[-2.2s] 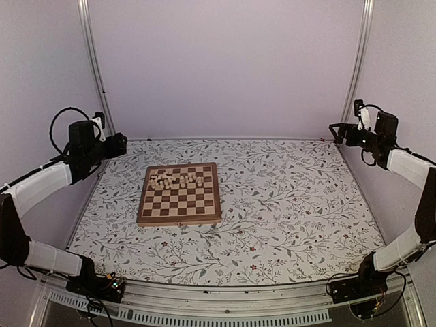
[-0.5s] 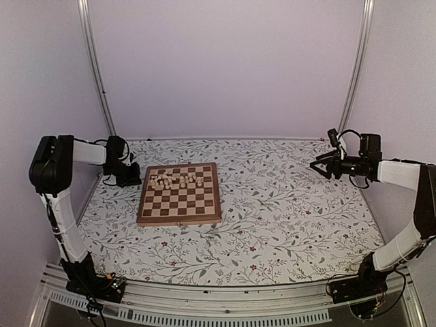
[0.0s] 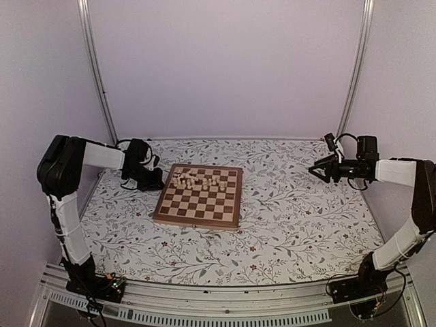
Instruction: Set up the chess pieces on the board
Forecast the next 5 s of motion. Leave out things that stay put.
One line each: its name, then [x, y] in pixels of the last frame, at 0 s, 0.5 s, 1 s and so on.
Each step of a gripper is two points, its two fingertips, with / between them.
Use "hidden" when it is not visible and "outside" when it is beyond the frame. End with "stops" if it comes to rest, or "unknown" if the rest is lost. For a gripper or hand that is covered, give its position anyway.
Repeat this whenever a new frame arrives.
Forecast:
wooden chessboard: [200, 196] [228, 199] [251, 200] [251, 200] [251, 200] [248, 209] [246, 216] stops
tall white chess piece: [205, 184] [231, 186] [253, 188] [253, 188] [253, 188] [250, 195] [248, 201] stops
white rook: [193, 183] [219, 186] [240, 188] [240, 188] [240, 188] [237, 196] [234, 202] stops
white rook: [214, 181] [239, 182] [259, 183] [259, 183] [259, 183] [256, 190] [253, 196] [253, 196] [253, 196] hidden hidden
white knight: [222, 185] [248, 186] [269, 186] [269, 186] [269, 186] [267, 193] [265, 199] stops
white bishop: [218, 180] [243, 183] [264, 184] [264, 184] [264, 184] [263, 190] [262, 195] [262, 195] [262, 195] hidden hidden
robot's left gripper: [164, 188]/[164, 188] [191, 203]/[191, 203] [207, 212]/[207, 212] [199, 160]/[207, 159] [212, 168]/[219, 166] [215, 178]/[221, 177] [212, 180]/[220, 179] [188, 114]/[206, 120] [178, 129]/[194, 131] [178, 130]/[192, 131] [179, 132]/[192, 132]
robot's right gripper: [309, 170]/[315, 164] [308, 171]/[314, 166] [310, 171]/[315, 168] [302, 178]/[308, 176] [290, 191]/[296, 188] [289, 197]/[292, 195] [286, 205]/[289, 201] [275, 181]/[279, 170] [251, 203]/[253, 193] [249, 202]/[251, 195] [247, 202]/[248, 199]

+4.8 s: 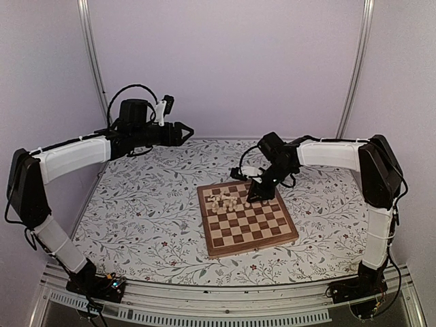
tall white chess piece: [248, 201] [247, 209] [247, 233] stops
white rook: [234, 202] [234, 202] [234, 202] [234, 202] [234, 202] [234, 202] [234, 202] [234, 202] [238, 201] [254, 203] [276, 217]
robot's left gripper: [179, 132]/[192, 132] [180, 132]/[193, 132] [182, 134]/[194, 134] [184, 136]/[196, 135] [184, 136]/[196, 135] [184, 135]/[196, 135] [184, 136]/[196, 135] [184, 136]/[196, 135] [185, 136]/[196, 136] [187, 141]/[199, 140] [187, 141]/[199, 141]
robot's right gripper: [248, 201]/[249, 197] [247, 202]/[247, 199] [251, 236]/[250, 232] [249, 236]/[248, 232] [249, 235]/[248, 229] [234, 204]/[234, 194] [235, 206]/[236, 199] [235, 204]/[236, 199] [237, 202]/[238, 199] [254, 202]/[254, 199] [283, 216]/[283, 213]

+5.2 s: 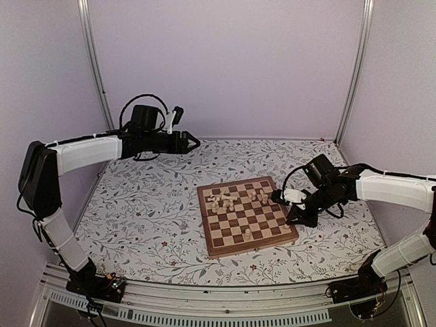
white rook: [253, 196] [253, 196] [253, 196] [253, 196] [253, 196] [253, 196] [253, 196] [253, 196] [256, 193] [246, 193] [231, 195]
robot's left gripper: [188, 144]/[200, 144] [188, 144]/[200, 144] [188, 145]/[200, 145] [197, 147]/[208, 149] [243, 177]/[250, 186] [250, 187]/[259, 196] [250, 191]/[257, 197] [252, 193]/[257, 197] [257, 192]/[259, 194] [249, 189]/[251, 191] [223, 216]/[225, 218]
robot's right gripper: [288, 222]/[288, 219] [285, 223]/[286, 220] [285, 225]/[286, 222] [288, 222]/[290, 212] [305, 190]/[309, 183] [308, 186]/[312, 179] [308, 186]/[313, 180] [309, 187]/[313, 180] stops

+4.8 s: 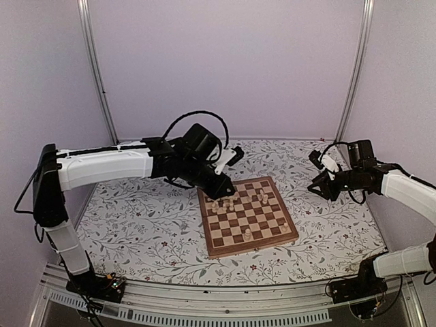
white rook: [231, 195] hidden [218, 236] stops
white knight: [265, 199] [265, 199] [265, 199] [265, 199] [265, 199] [265, 199] [265, 199] [265, 199] [266, 200] [268, 205] [270, 209]
white bishop: [262, 195] [262, 195] [262, 195] [262, 195] [262, 195] [262, 195] [262, 195] [262, 195] [262, 197] [263, 202] [264, 207]
robot's left gripper: [231, 192]/[233, 194] [219, 230]/[221, 232] [219, 232]/[222, 234] [220, 236]/[222, 238] [219, 237]/[223, 241] [216, 230]/[225, 238] [210, 159]/[224, 170] [196, 161]/[208, 167] [195, 153]/[207, 159] stops
robot's right gripper: [309, 188]/[313, 182] [307, 191]/[312, 184] [307, 191]/[312, 184] [307, 191]/[312, 185] [307, 192]/[312, 185] [307, 191]/[311, 185] [296, 183]/[300, 176] [274, 194]/[276, 187] [264, 197]/[266, 191] [265, 198]/[266, 197] [272, 190]/[272, 189]

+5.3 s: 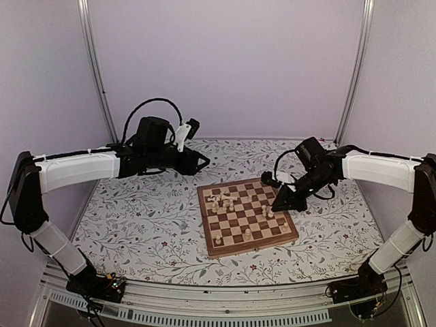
white knight: [271, 213] [272, 220] [273, 227] stops
white bishop: [264, 211] [264, 211] [264, 211] [264, 211] [264, 211] [264, 211] [264, 211] [259, 212] [257, 212] [258, 202] [260, 194]
robot's left gripper: [197, 156]/[209, 162] [197, 158]/[209, 164] [198, 158]/[209, 163] [198, 159]/[209, 165] [199, 160]/[211, 166] [200, 159]/[211, 165] [200, 159]/[211, 165] [201, 159]/[212, 165] [201, 160]/[212, 166] [209, 159]/[219, 164] [249, 193]/[256, 195]
robot's right gripper: [273, 210]/[273, 208] [275, 226]/[275, 224] [274, 225]/[274, 224] [275, 227]/[275, 225] [271, 213]/[271, 204] [269, 207]/[269, 198] [265, 210]/[264, 198] [265, 217]/[262, 206] [263, 215]/[262, 210] [267, 201]/[267, 198] [264, 197]/[264, 195]

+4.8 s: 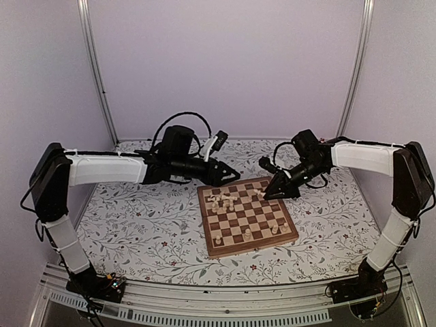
white bishop: [260, 193] [261, 195] [261, 196] [255, 198] [240, 200] hidden [240, 232] hidden [252, 217] hidden hidden
robot's left gripper: [231, 173]/[240, 177] [254, 195]/[261, 197] [259, 195]/[262, 195] [251, 196]/[253, 197] [237, 206]/[239, 208] [234, 230]/[235, 233] [237, 230]/[238, 233] [244, 219]/[245, 222] [250, 216]/[251, 218] [233, 225]/[234, 228] [235, 235]/[236, 237]
robot's right gripper: [265, 198]/[265, 195] [265, 199]/[265, 196] [265, 200]/[265, 197] [279, 187]/[279, 178] [295, 178]/[299, 169] [294, 181]/[299, 173] [294, 183]/[298, 174] [294, 183]/[298, 174] [294, 184]/[298, 175] [294, 185]/[298, 176] [293, 188]/[297, 179]

